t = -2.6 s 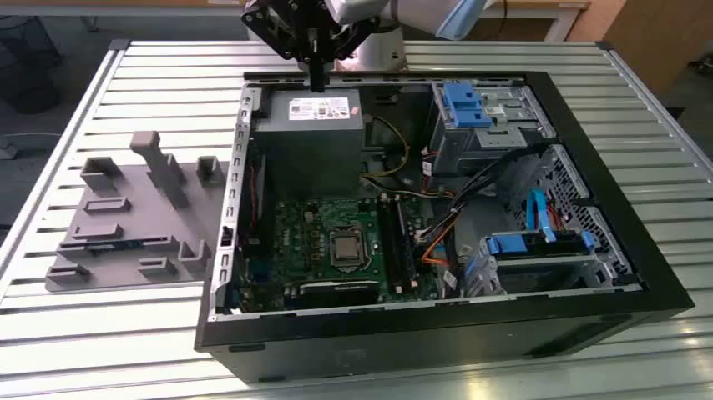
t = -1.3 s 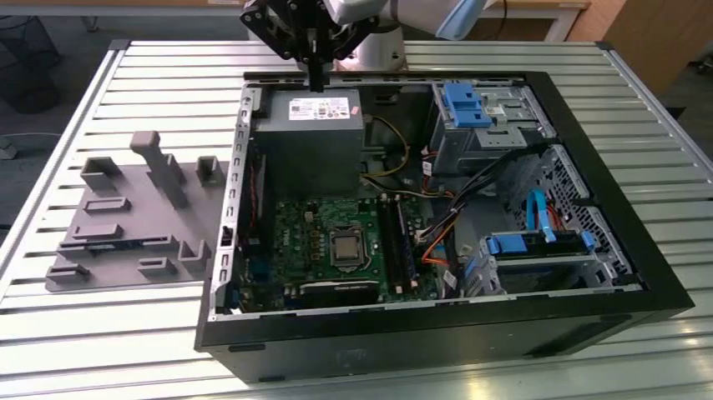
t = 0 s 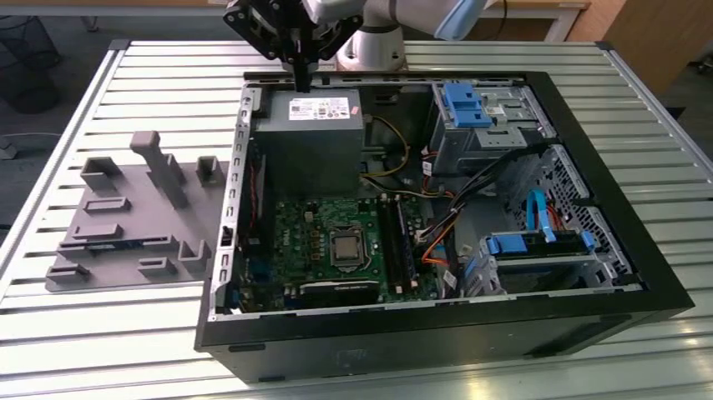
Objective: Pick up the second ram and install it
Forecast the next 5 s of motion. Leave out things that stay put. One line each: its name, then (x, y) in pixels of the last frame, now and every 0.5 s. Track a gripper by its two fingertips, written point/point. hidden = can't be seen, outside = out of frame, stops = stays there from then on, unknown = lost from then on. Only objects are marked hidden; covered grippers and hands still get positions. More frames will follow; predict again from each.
gripper: (303, 100)/(303, 100) (298, 100)/(298, 100) (293, 100)/(292, 100) (288, 100)/(287, 100) (282, 100)/(281, 100) (277, 101)/(276, 101) (271, 101)/(271, 101) (266, 101)/(265, 101) (260, 101)/(259, 101) (254, 102)/(253, 102) (247, 102)/(246, 102)

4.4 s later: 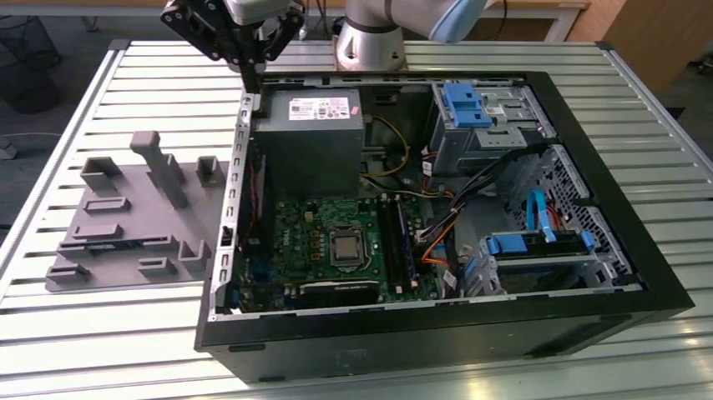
gripper: (255, 102)/(254, 102) (248, 102)/(248, 102) (243, 103)/(243, 103) (240, 106)/(240, 106) (235, 108)/(234, 108) (225, 109)/(224, 109) (221, 109)/(220, 109) (221, 109)/(220, 109) (217, 109)/(216, 109) (210, 110)/(210, 110) (204, 112)/(203, 112)

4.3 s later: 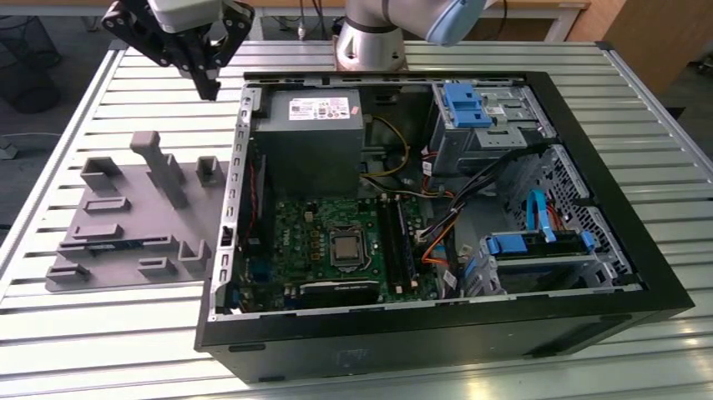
gripper: (213, 109)/(212, 109) (206, 111)/(206, 111) (199, 113)/(198, 113) (189, 114)/(188, 114) (187, 114)/(186, 114) (182, 115)/(182, 115) (176, 119)/(175, 119) (166, 123)/(165, 123) (155, 124)/(154, 124) stops

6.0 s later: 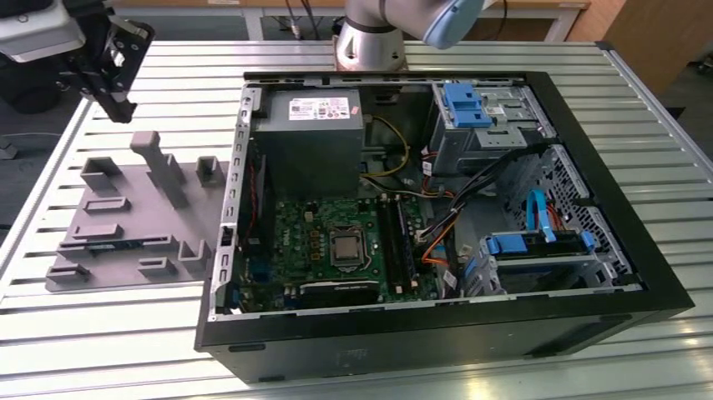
gripper: (130, 134)/(129, 134) (119, 136)/(119, 136) (116, 137)/(115, 137) (113, 137)/(112, 137) (99, 140)/(98, 140) (87, 143)/(87, 143) (76, 146)/(75, 146) (66, 149)/(65, 149) (60, 150)/(59, 150) (53, 152)/(53, 152) (50, 152)/(50, 152)

